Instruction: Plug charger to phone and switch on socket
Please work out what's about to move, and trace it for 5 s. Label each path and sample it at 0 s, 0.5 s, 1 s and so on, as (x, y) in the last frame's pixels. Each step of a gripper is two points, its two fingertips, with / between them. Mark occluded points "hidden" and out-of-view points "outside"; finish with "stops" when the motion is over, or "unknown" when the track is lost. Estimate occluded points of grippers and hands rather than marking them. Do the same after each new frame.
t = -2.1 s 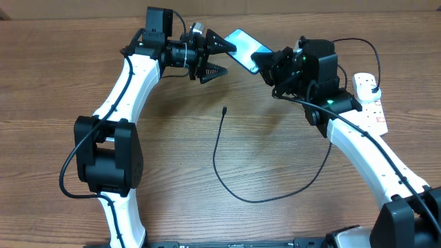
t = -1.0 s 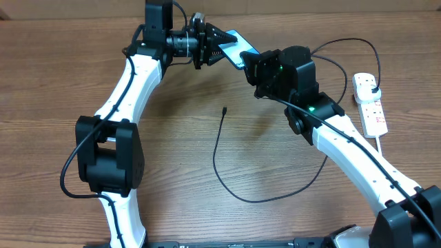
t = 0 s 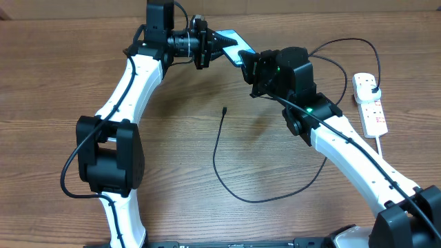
blue-screen Galaxy smartphone: (234, 49) (225, 55) (196, 73) (172, 71) (163, 78) (165, 80) (168, 83) (169, 83) (169, 84) (169, 84) (174, 79)
black charger cable: (299, 120) (299, 120) (299, 120) (299, 120) (299, 120) (299, 120) (299, 120) (299, 120) (299, 120) (300, 122) (308, 123)
robot's left gripper: (235, 44)/(236, 43) (232, 48)/(232, 48) (196, 70)/(196, 69) (168, 62)/(168, 61) (164, 73)/(164, 72) (165, 76)/(165, 76) (169, 77)/(169, 77) (169, 77)/(169, 77) (169, 77)/(169, 77) (169, 79)/(169, 78) (174, 72)/(174, 72)
robot's right gripper: (241, 57)/(241, 57) (239, 68)/(241, 79) (262, 84)/(269, 92) (245, 106)/(254, 109) (227, 114)/(234, 116) (223, 117)/(230, 119) (222, 116)/(228, 119) (220, 115)/(225, 117) (218, 114)/(221, 116) (221, 120)/(221, 120) (237, 116)/(237, 116)

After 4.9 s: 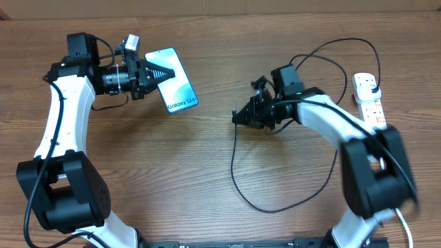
blue-screen Galaxy smartphone: (172, 80) (181, 76) (187, 72) (193, 72) (197, 72) stops
black charger cable: (307, 124) (310, 121) (302, 122) (297, 121) (296, 121) stops
robot's left gripper: (173, 73)/(173, 73) (183, 69)/(183, 69) (188, 64)/(188, 63) (195, 64)/(195, 64) (199, 65)/(198, 65) stops
robot's right gripper: (235, 120)/(235, 120) (241, 116)/(241, 116) (222, 127)/(222, 127) (213, 126)/(213, 126) (212, 123)/(212, 123) (210, 120)/(210, 120) (210, 121)/(210, 121) (209, 120)/(209, 120) (209, 117)/(209, 117) (207, 115)/(207, 115) (210, 114)/(211, 114)

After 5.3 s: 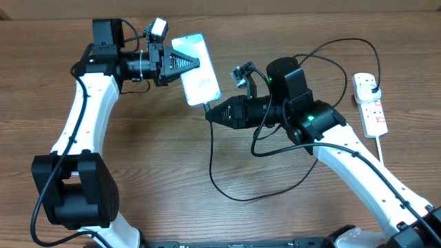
blue-screen Galaxy smartphone: (196, 70) (198, 71) (199, 82) (192, 105) (189, 122) (188, 125) (189, 126) (191, 127) (192, 129) stops
black charger cable: (295, 119) (295, 119) (294, 122) (290, 129) (288, 134) (287, 135) stops
robot's left gripper: (199, 64)/(199, 64) (199, 65)/(199, 65) (202, 69)/(202, 69) (193, 103)/(193, 103) (192, 122)/(192, 121) (191, 122)/(191, 121) (192, 124)/(193, 124) (193, 125)/(194, 125) (194, 126)/(195, 125) (188, 128)/(194, 126) (184, 131)/(194, 127)
robot's right gripper: (210, 113)/(210, 113) (210, 111)/(211, 111) (220, 113)/(227, 114) (242, 116)/(252, 119) (248, 123)/(258, 125) stops

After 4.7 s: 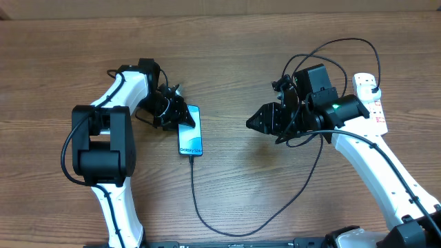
robot's left gripper: (186, 129)/(194, 125) (183, 131)/(194, 127) (178, 130)/(190, 126) (165, 89)/(182, 86) (146, 75)/(181, 73) (141, 76)/(177, 73) stops
robot's right gripper: (249, 124)/(261, 127) (250, 124)/(261, 127) (250, 126)/(261, 129) (252, 126)/(263, 128) (281, 117)/(291, 121) (309, 116)/(319, 121) (314, 118)/(324, 122) (314, 117)/(324, 121) (314, 117)/(324, 121) (315, 115)/(325, 119) (359, 98)/(359, 98)

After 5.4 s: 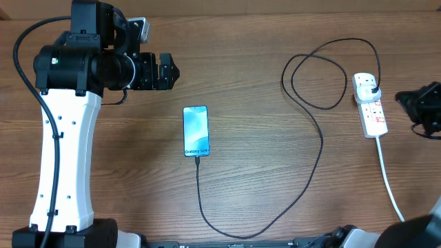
robot's right gripper: (398, 96)/(398, 96) (400, 96)/(400, 96) (395, 103)/(395, 103) (389, 100)/(389, 100) (382, 98)/(382, 98) (379, 101)/(379, 101) (378, 102)/(378, 102) (377, 103)/(377, 103) (375, 103)/(375, 103) (395, 107)/(395, 107) (396, 85)/(396, 86)

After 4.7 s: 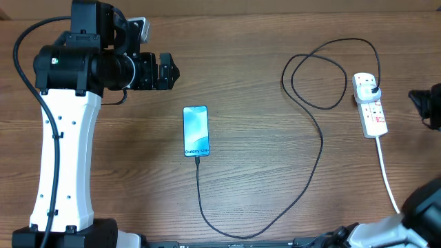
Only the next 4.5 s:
robot's right gripper: (410, 94)/(411, 94) (379, 83)/(381, 84) (355, 97)/(357, 99) (352, 102)/(355, 104) (348, 104)/(359, 108) (330, 116)/(363, 122) (334, 111)/(368, 116) (325, 104)/(366, 95) (317, 124)/(358, 112) (311, 139)/(350, 128)

